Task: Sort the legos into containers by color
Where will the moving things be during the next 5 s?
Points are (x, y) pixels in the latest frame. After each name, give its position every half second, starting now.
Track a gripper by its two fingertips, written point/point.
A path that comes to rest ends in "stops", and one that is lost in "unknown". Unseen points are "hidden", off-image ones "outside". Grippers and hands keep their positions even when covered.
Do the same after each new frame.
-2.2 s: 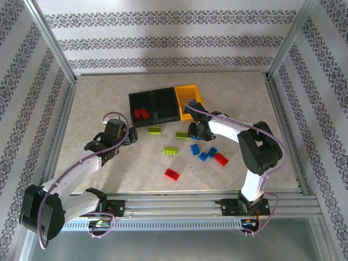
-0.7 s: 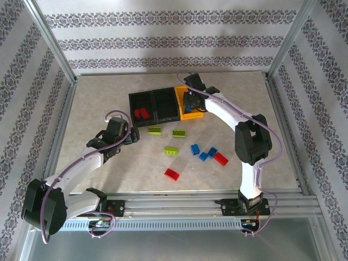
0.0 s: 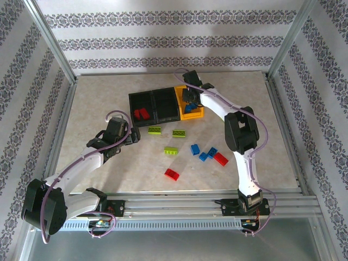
robot's left gripper: (116, 136)/(135, 132) (116, 136)/(135, 132) (116, 136)/(135, 132) (117, 136)/(136, 132) (127, 142)/(146, 141) (142, 158)/(160, 161) (164, 163)/(181, 172) (157, 168)/(174, 178) (148, 167)/(163, 174) (153, 164)/(169, 171) (157, 166)/(163, 168)
robot's right gripper: (187, 97)/(194, 97) (185, 97)/(194, 97) (186, 98)/(197, 99) (191, 106)/(209, 108) (202, 121)/(221, 125) (210, 131)/(229, 137) (211, 134)/(229, 140) stops

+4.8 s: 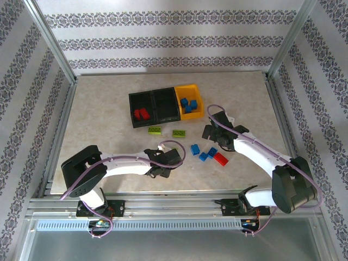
robot's left gripper: (155, 165)/(165, 169) (157, 165)/(163, 167) (146, 143)/(152, 144) (139, 109)/(144, 109) (140, 105)/(145, 106) (137, 107)/(146, 107) (135, 107)/(147, 107) (136, 129)/(155, 130) (153, 146)/(171, 151) (151, 150)/(170, 154) (150, 149)/(169, 153)
robot's right gripper: (209, 133)/(227, 140) (209, 133)/(227, 139) (206, 136)/(225, 142) (200, 139)/(219, 144) (198, 140)/(217, 145) (195, 142)/(212, 145) (192, 143)/(209, 146) (191, 143)/(208, 146) (190, 144)/(206, 146) (189, 148)/(200, 149) (187, 137)/(193, 138)

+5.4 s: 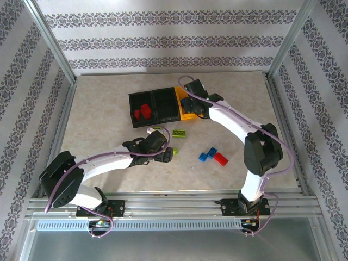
robot's left gripper: (150, 149)/(169, 153) (150, 149)/(168, 153) (151, 151)/(169, 155) (155, 150)/(173, 154) (161, 148)/(179, 152) (163, 147)/(181, 152) (163, 148)/(176, 151) (164, 145)/(176, 148) (163, 123)/(175, 125) (160, 103)/(172, 106) (158, 104)/(170, 106)
robot's right gripper: (189, 106)/(194, 106) (189, 97)/(193, 97) (187, 94)/(196, 94) (191, 96)/(205, 97) (201, 110)/(220, 113) (209, 120)/(229, 125) (211, 124)/(230, 130) (212, 126)/(231, 132) (213, 128)/(232, 134) (219, 129)/(237, 137) (221, 131)/(239, 140)

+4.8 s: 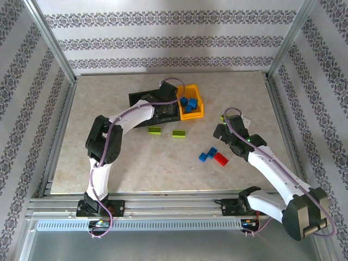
robot's left gripper: (158, 103)/(170, 106) (159, 102)/(171, 105) (158, 102)/(172, 106) (152, 107)/(169, 111) (144, 130)/(162, 132) (145, 132)/(163, 134) (146, 129)/(161, 131) (149, 128)/(160, 129) (148, 127)/(160, 128) (150, 123)/(161, 123) (160, 99)/(172, 100)
robot's right gripper: (221, 131)/(239, 139) (221, 133)/(239, 142) (221, 133)/(239, 142) (221, 133)/(239, 142) (221, 133)/(239, 142) (221, 133)/(238, 142) (220, 134)/(238, 143) (219, 134)/(237, 144) (218, 136)/(236, 145) (218, 137)/(236, 144) (214, 137)/(234, 142)

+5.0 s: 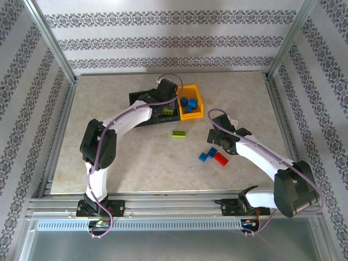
robot's left gripper: (160, 99)/(172, 100) (157, 97)/(169, 98) (159, 99)/(170, 101) (158, 99)/(171, 101) (155, 96)/(170, 99) (142, 105)/(162, 106) (131, 117)/(151, 117) (130, 117)/(150, 117) (128, 118)/(148, 117) stops
robot's right gripper: (214, 137)/(234, 142) (215, 138)/(235, 143) (215, 138)/(235, 142) (218, 137)/(237, 142) (218, 136)/(238, 142) (215, 139)/(232, 143) (204, 153)/(219, 157) (198, 158)/(211, 161) (194, 155)/(205, 157) (194, 153)/(201, 155) (191, 140)/(196, 141)

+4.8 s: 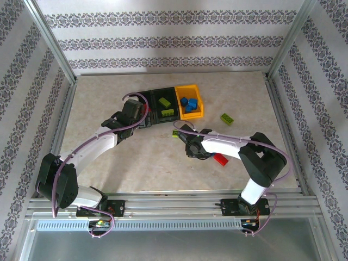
robot's left gripper: (128, 118)/(147, 116) (127, 119)/(147, 118) (128, 120)/(147, 118) (131, 121)/(151, 119) (142, 124)/(161, 124) (164, 131)/(183, 135) (170, 130)/(189, 134) (169, 132)/(186, 135) (168, 132)/(183, 134) (169, 132)/(180, 134) (163, 118)/(175, 120)
robot's right gripper: (194, 152)/(199, 153) (191, 114)/(196, 114) (189, 103)/(193, 103) (183, 96)/(190, 96) (183, 95)/(194, 95) (201, 97)/(217, 99) (222, 111)/(241, 117) (223, 113)/(242, 119) (223, 115)/(241, 121) stops

